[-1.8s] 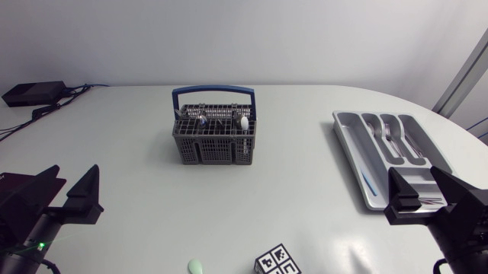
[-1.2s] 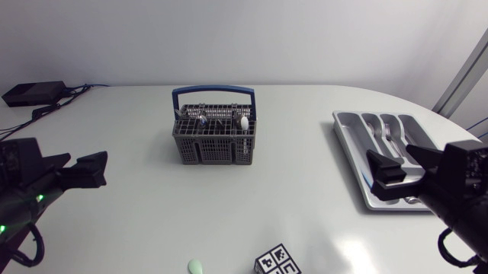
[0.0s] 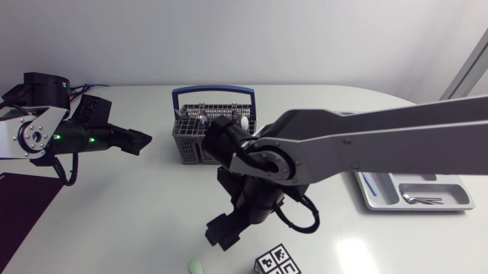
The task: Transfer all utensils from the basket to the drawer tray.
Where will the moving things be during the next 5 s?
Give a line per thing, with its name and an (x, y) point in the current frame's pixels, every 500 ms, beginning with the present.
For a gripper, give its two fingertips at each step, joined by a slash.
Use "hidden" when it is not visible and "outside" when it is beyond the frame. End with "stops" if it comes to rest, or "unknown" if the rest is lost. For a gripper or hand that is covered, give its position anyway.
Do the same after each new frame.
light green plastic spoon: (196, 271) (196, 271) hidden hidden hidden (216, 229) (263, 183) (342, 190) (410, 195) (425, 195) (427, 193)
robot's left gripper: (128, 130)/(154, 138) (135, 126)/(159, 135) (139, 121)/(162, 130) (141, 117)/(164, 126) (143, 122)/(166, 132) (142, 121)/(166, 131) (162, 112)/(185, 125) (176, 120)/(197, 135) (176, 119)/(198, 134) (176, 119)/(198, 134) (176, 115)/(198, 131)
robot's right gripper: (224, 242)/(254, 221) outside/(227, 249) outside/(218, 270) outside outside (209, 226)/(210, 225) (254, 163)/(255, 162) (347, 194)/(347, 193) (412, 195)/(412, 193) (427, 199)/(427, 197) (421, 191)/(420, 161)

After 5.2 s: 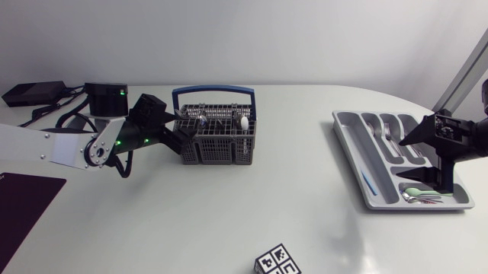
metal teaspoon: (185, 131) (185, 131) (185, 130) (184, 125) (177, 110) (176, 98) (204, 99) (222, 108) (232, 117) (231, 119) (242, 131)
robot's left gripper: (177, 115)/(199, 130) (178, 116)/(190, 124) (186, 119)/(188, 120) (186, 115)/(187, 115) (180, 99)/(180, 99) (179, 92)/(180, 92) (216, 98)/(216, 98) (236, 109)/(237, 109) (246, 117)/(246, 116) (245, 115)/(247, 115) (240, 111)/(252, 108)
robot's right gripper: (395, 178)/(398, 146) (339, 186)/(348, 153) (319, 199)/(330, 165) (311, 207)/(321, 172) (302, 209)/(313, 172) (278, 174)/(297, 142) (238, 160)/(260, 140) (219, 147)/(245, 131) (222, 133)/(236, 124) (229, 131)/(231, 130) (228, 139)/(228, 139)

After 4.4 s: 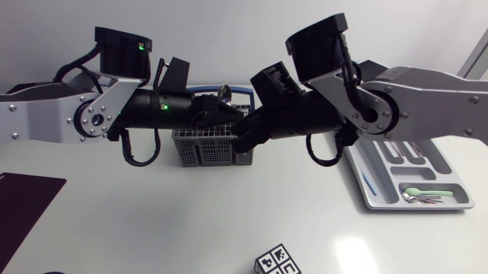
metal teaspoon: (231, 117) (233, 126) (275, 151) (374, 164) (402, 183) (425, 199) stops
metal teaspoon: hidden hidden (204, 135) (204, 135) (204, 135) (204, 135) hidden hidden hidden (203, 133) (202, 121)
robot's left gripper: (246, 116)/(246, 115) (241, 114)/(251, 112) (225, 93)/(241, 90) (208, 91)/(227, 92) (204, 99)/(224, 102) (202, 100)/(222, 105) (201, 107)/(220, 116) (190, 117)/(208, 122) (199, 118)/(214, 120) (208, 122)/(211, 122) (210, 115)/(210, 115)
robot's right gripper: (230, 131)/(233, 130) (228, 136)/(228, 136) (270, 162)/(270, 162) (363, 175)/(363, 175) (427, 192)/(427, 192) (440, 204)/(439, 199) (432, 198)/(432, 181) (371, 188)/(375, 165) (331, 177)/(338, 155) (323, 184)/(330, 162) (320, 187)/(327, 163)

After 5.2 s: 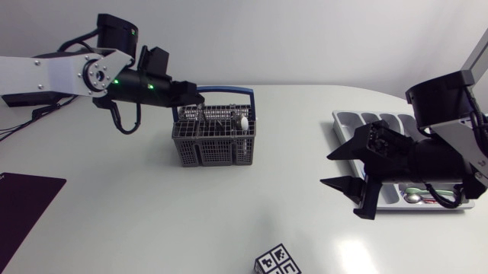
metal teaspoon: (202, 113) (190, 90) (233, 131) (268, 168) (282, 181) (303, 186) (338, 188) (416, 183) (442, 189) (439, 197) hidden
robot's left gripper: (205, 98)/(205, 98) (185, 66)/(186, 66) (241, 116)/(241, 116) (271, 155)/(272, 155) (278, 166)/(278, 166) (265, 142)/(277, 151) (216, 96)/(235, 101) (212, 104)/(229, 121) (221, 114)/(231, 143) (221, 112)/(222, 143) (225, 109)/(221, 135)
robot's right gripper: (320, 184)/(327, 160) (317, 182)/(331, 152) (286, 192)/(295, 156) (267, 203)/(272, 170) (264, 188)/(265, 182) (267, 197)/(267, 196) (332, 192)/(332, 192) (410, 184)/(410, 184) (437, 191)/(438, 189) (434, 212)/(440, 183) (401, 209)/(409, 174)

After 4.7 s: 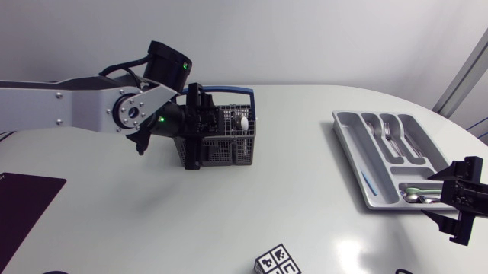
metal teaspoon: hidden hidden hidden hidden (228, 129) (217, 106) (247, 128) (277, 150) (302, 168) (302, 170) (323, 181)
robot's left gripper: (221, 117)/(220, 147) (223, 105)/(218, 127) (225, 107)/(219, 128) (225, 107)/(218, 128) (222, 102)/(215, 123) (215, 81)/(208, 106) (212, 60)/(215, 91) (260, 141)/(260, 141) (279, 148)/(279, 148) (279, 150)/(279, 150) (269, 125)/(289, 144)
robot's right gripper: (420, 214)/(427, 180) (385, 211)/(393, 174) (369, 205)/(377, 169) (367, 210)/(375, 174) (364, 210)/(372, 173) (365, 213)/(374, 174) (348, 205)/(362, 166) (304, 186)/(326, 147) (289, 175)/(299, 158) (292, 169)/(293, 167) (298, 182)/(299, 182)

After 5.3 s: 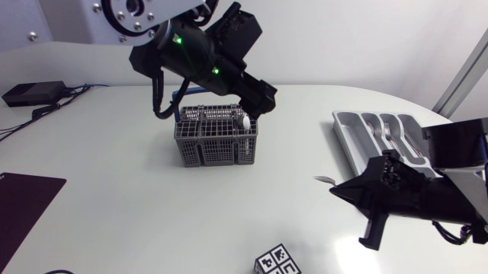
metal teaspoon: (339, 189) (390, 190) (434, 189) (434, 191) (430, 194) (425, 197) stops
white spoon: (246, 134) (246, 134) (246, 134) (246, 134) (246, 134) (246, 134) (246, 134) (246, 134) (246, 130) (247, 125) (247, 120)
robot's left gripper: (250, 88)/(276, 108) (238, 105)/(262, 123) (239, 107)/(262, 124) (240, 111)/(264, 125) (239, 125)/(253, 131) (241, 118)/(253, 122) (248, 126)/(254, 128) (250, 126)/(254, 127) (248, 125)/(252, 126) (246, 116)/(255, 119) (240, 105)/(250, 108)
robot's right gripper: (330, 193)/(330, 193) (388, 197)/(388, 197) (427, 191)/(427, 191) (433, 201)/(433, 193) (436, 198)/(440, 177) (429, 201)/(434, 177) (427, 201)/(431, 177) (426, 202)/(431, 177) (425, 203)/(430, 178) stops

